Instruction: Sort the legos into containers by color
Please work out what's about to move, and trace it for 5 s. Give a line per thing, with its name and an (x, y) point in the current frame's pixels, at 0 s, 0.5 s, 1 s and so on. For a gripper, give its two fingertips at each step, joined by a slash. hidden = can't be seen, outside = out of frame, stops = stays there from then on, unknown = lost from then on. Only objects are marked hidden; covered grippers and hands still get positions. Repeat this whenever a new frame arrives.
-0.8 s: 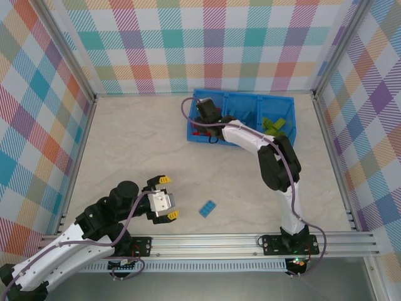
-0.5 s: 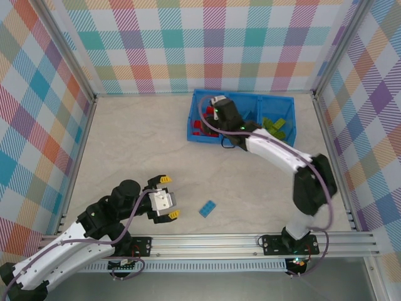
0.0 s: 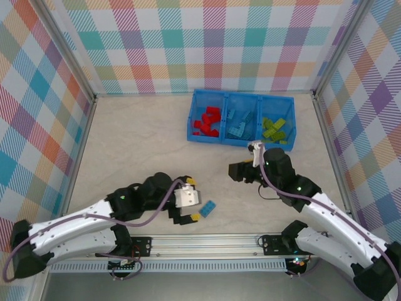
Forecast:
blue lego brick: (207, 209) (207, 209) (209, 208) (212, 189) (218, 171) (232, 153) (247, 135) (249, 131) (249, 130) stops
robot's left gripper: (196, 187)/(199, 213) (201, 193)/(214, 212) (202, 201)/(214, 214) (202, 206)/(208, 211) (219, 159)/(225, 162) (243, 121)/(250, 124) (232, 126)/(244, 133) (153, 136)/(177, 139) (123, 157)/(147, 155) (128, 149)/(149, 147) (127, 150)/(148, 148)
robot's right gripper: (228, 166)/(241, 163) (233, 190)/(247, 191) (236, 201)/(252, 203) (236, 202)/(252, 204) (234, 181)/(251, 182) (247, 160)/(267, 161) (252, 160)/(273, 162) (263, 151)/(286, 155) (269, 144)/(290, 146) (265, 140)/(286, 141) (265, 146)/(286, 147)

